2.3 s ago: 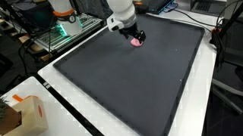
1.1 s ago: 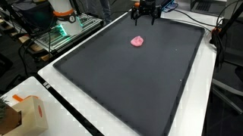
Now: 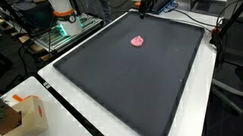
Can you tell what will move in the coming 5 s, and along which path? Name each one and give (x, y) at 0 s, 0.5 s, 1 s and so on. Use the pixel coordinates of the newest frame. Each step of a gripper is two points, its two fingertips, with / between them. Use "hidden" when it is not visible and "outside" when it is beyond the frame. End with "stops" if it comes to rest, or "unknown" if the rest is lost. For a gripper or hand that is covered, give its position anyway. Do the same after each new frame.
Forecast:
gripper: (142, 19)/(150, 12) (143, 19)/(147, 12) (143, 20)/(146, 13) (140, 32)/(143, 24) (139, 39)/(141, 32) (137, 43)/(139, 36) (137, 44)/(138, 39) stops

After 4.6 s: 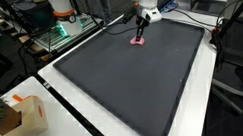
gripper: (138, 42)/(138, 41) (137, 43)/(138, 40) (137, 43)/(139, 35) (140, 39)/(145, 30) (135, 40)/(146, 31) (126, 41)/(140, 36) (118, 42)/(132, 40) (116, 43)/(130, 43) (116, 44)/(130, 45) (117, 44)/(131, 45) (121, 47)/(136, 46)

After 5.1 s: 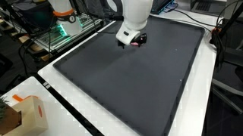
gripper: (123, 48)/(138, 46) (136, 48)/(148, 43) (143, 45)/(150, 37) (145, 40)/(148, 32) (147, 38)/(144, 31) (149, 36)/(142, 29) (146, 36)/(137, 29) (143, 34)/(133, 28) (142, 34)/(133, 27) (144, 34)/(134, 28) (146, 35)/(136, 29)

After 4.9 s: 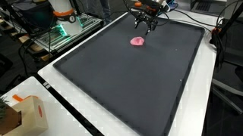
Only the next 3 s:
gripper: (145, 35)/(136, 29) (148, 36)/(138, 30) (150, 37)/(142, 31) (149, 37)/(145, 30) (146, 32)/(148, 25) (143, 24)/(148, 17) (142, 17)/(148, 10)

